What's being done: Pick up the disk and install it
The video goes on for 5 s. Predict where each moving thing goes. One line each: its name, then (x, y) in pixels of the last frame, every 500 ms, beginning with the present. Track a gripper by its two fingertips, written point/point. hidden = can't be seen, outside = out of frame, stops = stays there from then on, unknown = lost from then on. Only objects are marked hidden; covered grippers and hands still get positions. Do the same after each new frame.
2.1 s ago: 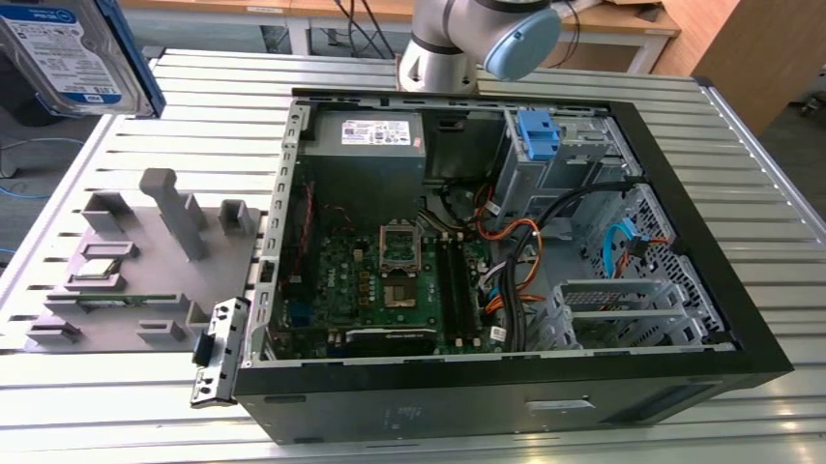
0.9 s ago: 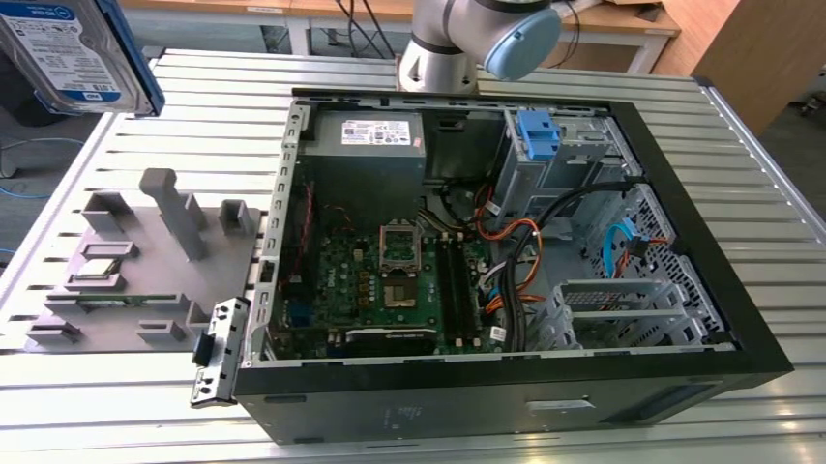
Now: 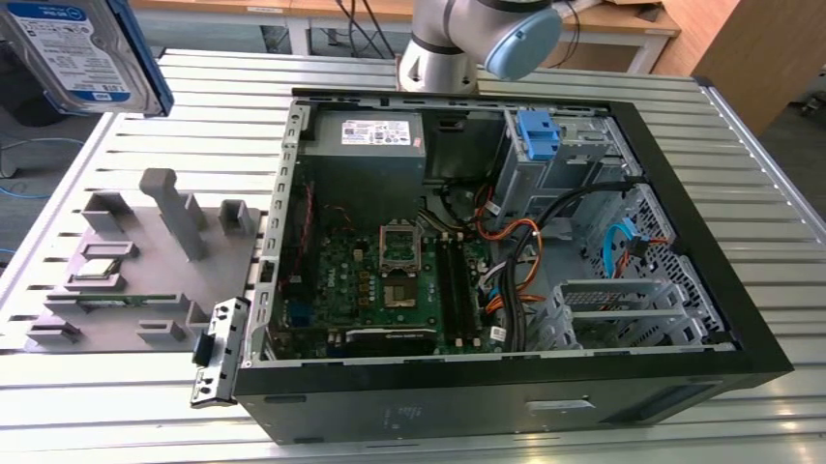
hard disk in blue caddy: (80, 43) (89, 43) (97, 43) (105, 44) (109, 44) (111, 45) (110, 46) (114, 46) (120, 46) (133, 47) (147, 48)
gripper: outside/(42, 4) outside/(56, 5) outside/(66, 5) outside/(71, 5) outside/(76, 4) outside/(76, 4) outside/(75, 6) outside/(79, 6) outside/(90, 7) outside/(105, 7) outside/(120, 8)

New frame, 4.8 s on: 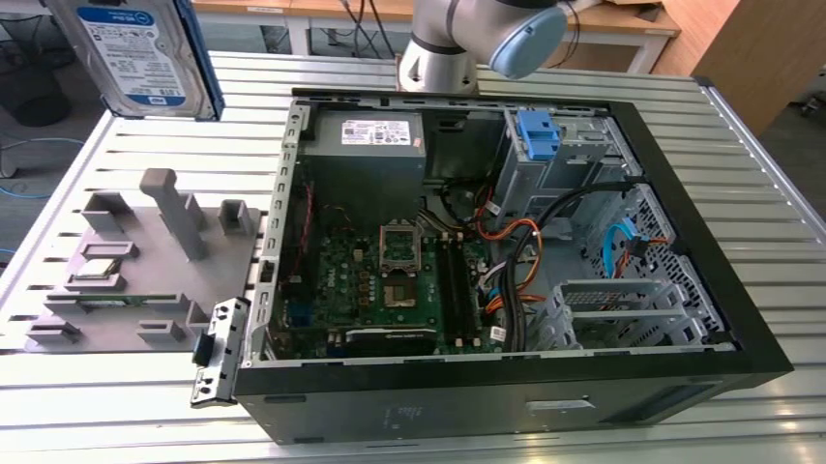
hard disk in blue caddy: (141, 48) (158, 48) (174, 49) (191, 49) (205, 50) (218, 50) (234, 51) (249, 52) (264, 52) (279, 52) (294, 53)
gripper: outside/(113, 8) outside/(130, 8) outside/(148, 9) outside/(167, 10) outside/(185, 11) outside/(201, 11) outside/(218, 12) outside/(235, 13) outside/(252, 14) outside/(269, 14) outside/(286, 15)

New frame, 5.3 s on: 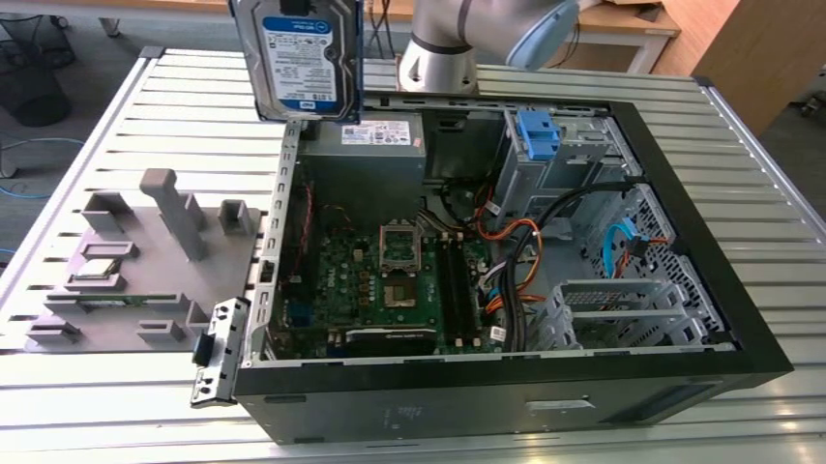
hard disk in blue caddy: (303, 53) (318, 53) (334, 53) (350, 53) (356, 54) (363, 54) (369, 55) (374, 58) (376, 63) (376, 68) (377, 73)
gripper: outside/(297, 15) outside/(314, 16) outside/(332, 17) (351, 0)/(349, 18) (366, 1)/(365, 18) (373, 1)/(372, 19) (375, 2)/(375, 20) (377, 6)/(377, 23) (379, 11)/(378, 29) (380, 16)/(379, 35) (381, 23)/(381, 42)

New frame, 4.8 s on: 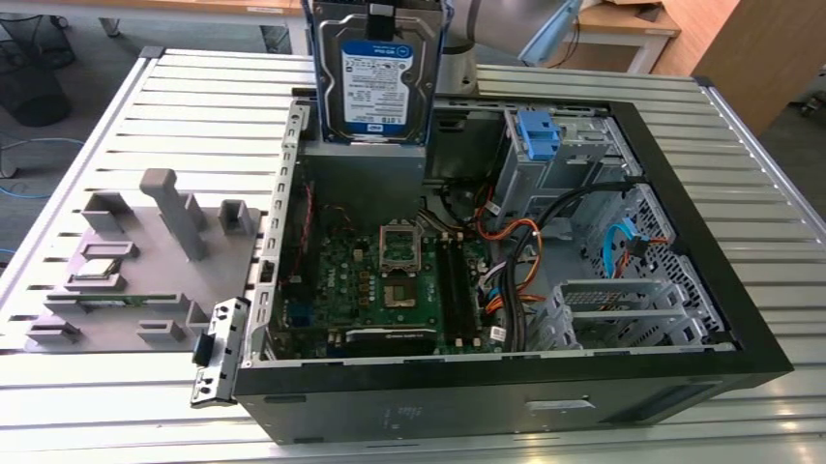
hard disk in blue caddy: (377, 71) (378, 77) (380, 84) (386, 88) (397, 91) (404, 95) (410, 101) (414, 107) (417, 113) (420, 120) (424, 125)
gripper: (381, 20)/(380, 39) (382, 27)/(381, 46) (383, 33)/(383, 52) (388, 36)/(387, 56) (401, 38)/(402, 58) (411, 42)/(412, 63) (416, 48)/(417, 69) (420, 53)/(421, 75) (423, 59)/(424, 81) (427, 65)/(428, 87) (431, 70)/(432, 93)

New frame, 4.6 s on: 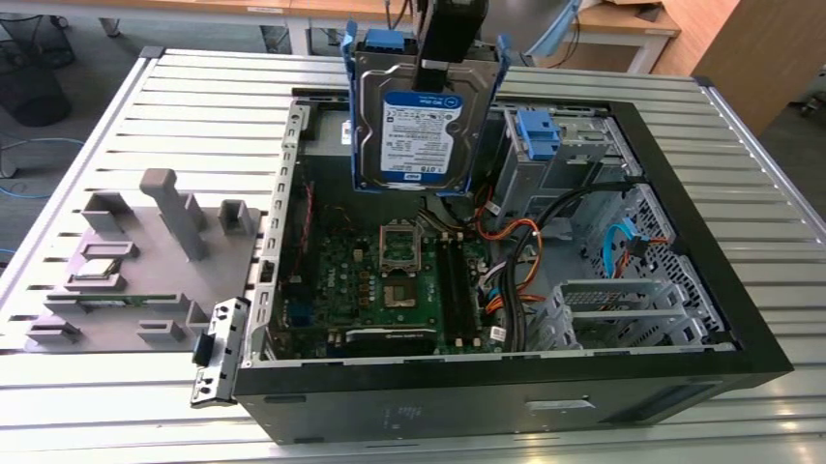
hard disk in blue caddy: (421, 121) (425, 126) (431, 131) (442, 135) (454, 139) (468, 143) (483, 148) (497, 152) (510, 155) (524, 158) (537, 162)
gripper: (428, 66)/(428, 89) (433, 71)/(434, 94) (440, 76)/(441, 99) (450, 79)/(452, 103) (463, 83)/(465, 107) (477, 86)/(480, 111) (492, 89)/(496, 114) (511, 93)/(515, 118) (526, 96)/(531, 121) (542, 99)/(548, 124) (553, 103)/(559, 128)

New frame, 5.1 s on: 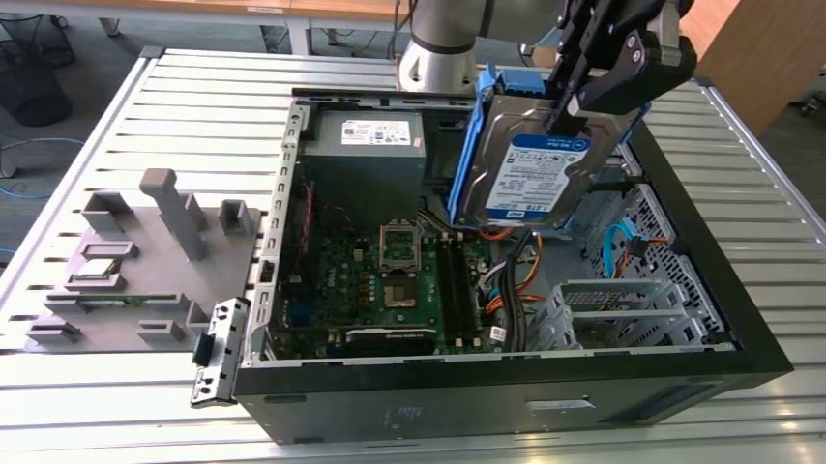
hard disk in blue caddy: (539, 162) (545, 167) (551, 172) (555, 178) (560, 185) (563, 191) (568, 198) (573, 205) (579, 211) (585, 218) (590, 223)
gripper: (554, 103)/(560, 129) (559, 108)/(565, 134) (564, 114)/(570, 140) (570, 119)/(576, 147) (575, 125)/(581, 153) (580, 132)/(587, 160) (586, 137)/(592, 166) (591, 143)/(598, 173) (598, 149)/(605, 180) (604, 156)/(611, 186) (610, 162)/(618, 193)

